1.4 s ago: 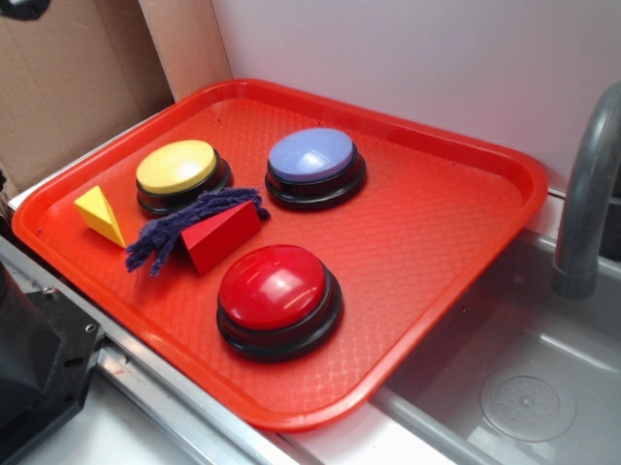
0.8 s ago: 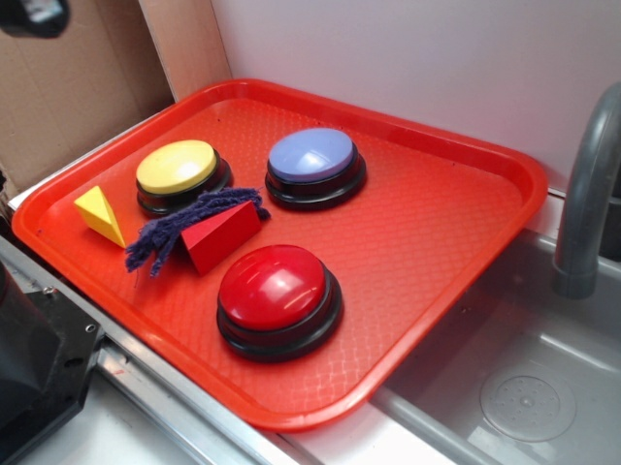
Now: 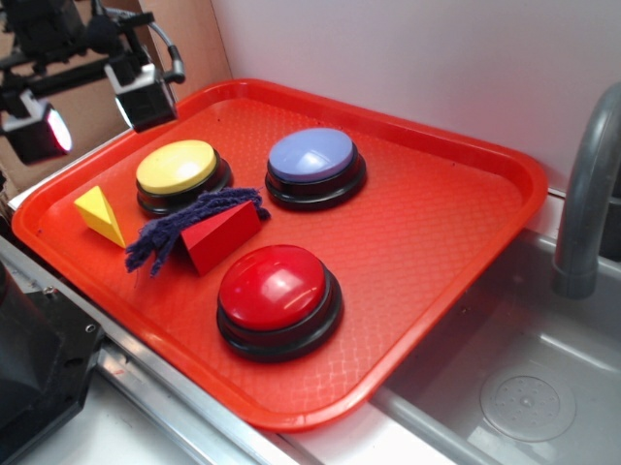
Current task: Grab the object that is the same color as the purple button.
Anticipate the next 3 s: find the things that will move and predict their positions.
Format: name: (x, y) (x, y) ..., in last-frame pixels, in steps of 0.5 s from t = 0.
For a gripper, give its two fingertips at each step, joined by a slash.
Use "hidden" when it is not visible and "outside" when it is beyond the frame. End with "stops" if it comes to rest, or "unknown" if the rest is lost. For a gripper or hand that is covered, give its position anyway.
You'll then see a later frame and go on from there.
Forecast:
dark purple cloth: (187, 224) (187, 229) (187, 233) (188, 235) (190, 235) (193, 235) (180, 210)
robot's right gripper: (71, 155)/(154, 126) (117, 210)/(191, 177) (130, 247)/(201, 217) (137, 260)/(206, 230) (151, 257)/(202, 235) (162, 252)/(200, 237) (159, 218)/(186, 211)

